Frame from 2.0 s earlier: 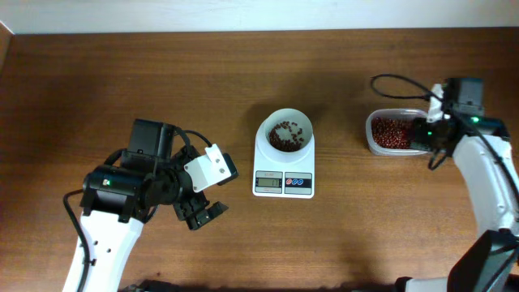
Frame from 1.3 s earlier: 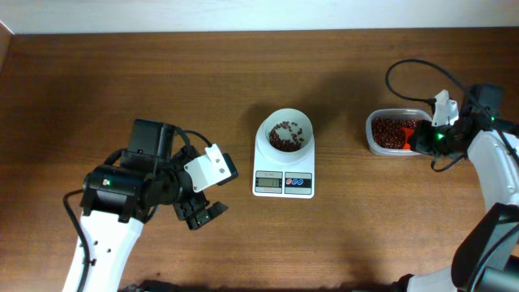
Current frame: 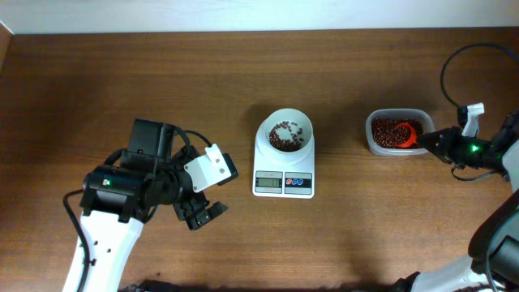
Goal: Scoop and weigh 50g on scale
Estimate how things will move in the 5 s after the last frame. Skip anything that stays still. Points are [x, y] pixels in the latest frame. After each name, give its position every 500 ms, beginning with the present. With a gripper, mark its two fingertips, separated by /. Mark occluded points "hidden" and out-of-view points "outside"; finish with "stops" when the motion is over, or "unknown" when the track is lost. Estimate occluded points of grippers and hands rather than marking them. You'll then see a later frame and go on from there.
orange measuring scoop: [418, 138] [424, 133] [430, 128] [416, 121] [352, 123] [323, 128] [313, 123] [312, 122] [311, 122] [308, 123] [304, 124]
robot's right gripper: [418, 139]/[418, 139] [428, 137]/[428, 137] [434, 131]/[434, 131] [433, 123]/[433, 123] [357, 125]/[357, 125] [329, 128]/[329, 128] [315, 121]/[316, 121] [316, 121]/[316, 121] [316, 121]/[316, 121] [306, 124]/[306, 124] [307, 124]/[307, 124]

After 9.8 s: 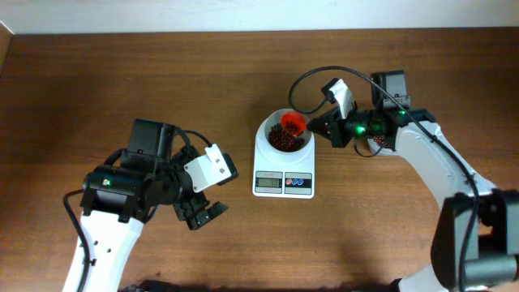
orange measuring scoop: [306, 126] [308, 127] [307, 127] [306, 127] [306, 126] [307, 123] [363, 105] hidden [405, 135] [412, 136] [421, 138]
robot's right gripper: [309, 125]/[309, 125] [311, 128]/[311, 128] [311, 124]/[311, 124] [312, 123]/[312, 123] [310, 127]/[311, 127] [311, 125]/[311, 125] [387, 122]/[388, 122] [403, 138]/[403, 138] [406, 136]/[406, 136] [402, 139]/[402, 139] [421, 137]/[421, 137]

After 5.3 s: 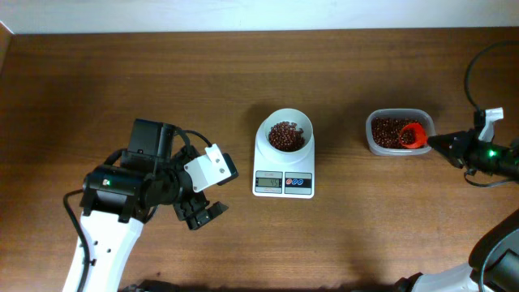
orange measuring scoop: [426, 139] [394, 124] [341, 127] [312, 124] [307, 125] [307, 124] [305, 123] [313, 121] [329, 116] [344, 111] [365, 117]
robot's right gripper: [429, 140]/[429, 140] [400, 126]/[400, 127] [349, 127]/[349, 127] [316, 125]/[316, 124] [310, 124]/[310, 124] [310, 122]/[310, 122] [309, 122]/[309, 122] [310, 123]/[310, 123] [307, 123]/[307, 123] [319, 115]/[319, 115] [404, 132]/[404, 132]

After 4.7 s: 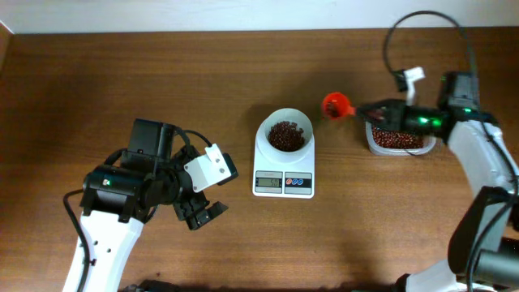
orange measuring scoop: [350, 109] [375, 123] [401, 136] [426, 149] [387, 208] [368, 211] [372, 210] [371, 218] [370, 222] stops
robot's right gripper: [357, 111]/[357, 111] [423, 138]/[423, 138] [423, 132]/[424, 132] [426, 153]/[426, 153] [384, 208]/[384, 208] [368, 212]/[368, 213] [375, 210]/[391, 224] [393, 158]/[423, 173] [389, 159]/[418, 174] [386, 178]/[431, 173] [375, 177]/[419, 171]

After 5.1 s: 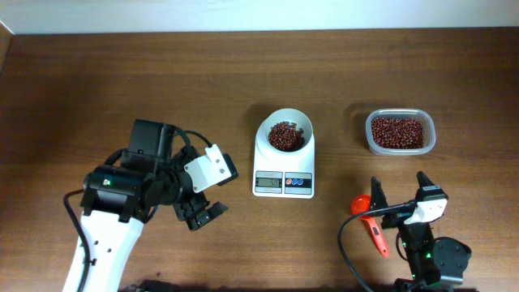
robot's left gripper: [208, 168]/[226, 209] [208, 168]/[226, 209] [208, 168]/[226, 209] [208, 172]/[226, 213] [171, 191]/[212, 225] [167, 172]/[211, 191] [159, 171]/[202, 183] [154, 173]/[198, 182] stops

